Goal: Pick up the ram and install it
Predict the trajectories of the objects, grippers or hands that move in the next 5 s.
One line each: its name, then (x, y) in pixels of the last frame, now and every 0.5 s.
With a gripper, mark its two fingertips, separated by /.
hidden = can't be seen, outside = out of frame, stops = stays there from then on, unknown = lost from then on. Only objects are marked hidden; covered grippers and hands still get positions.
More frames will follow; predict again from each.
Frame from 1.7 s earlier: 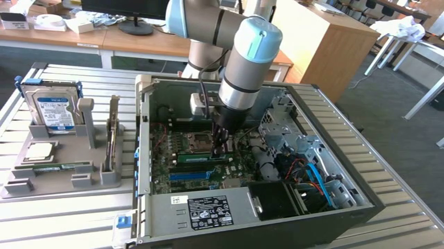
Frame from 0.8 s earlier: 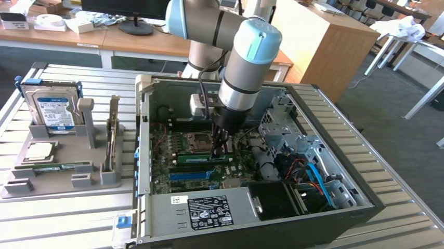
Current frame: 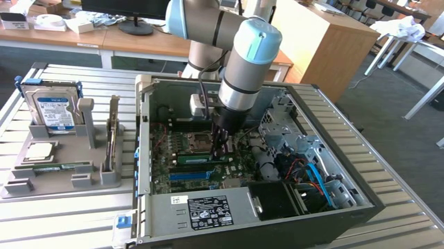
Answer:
gripper: (214, 154)/(215, 159) (214, 154)/(215, 159) (214, 152)/(215, 157) (215, 150)/(216, 154) (216, 147)/(217, 152) (217, 145)/(218, 149) (217, 143)/(218, 147) (218, 141)/(219, 146) (218, 139)/(219, 144) stops

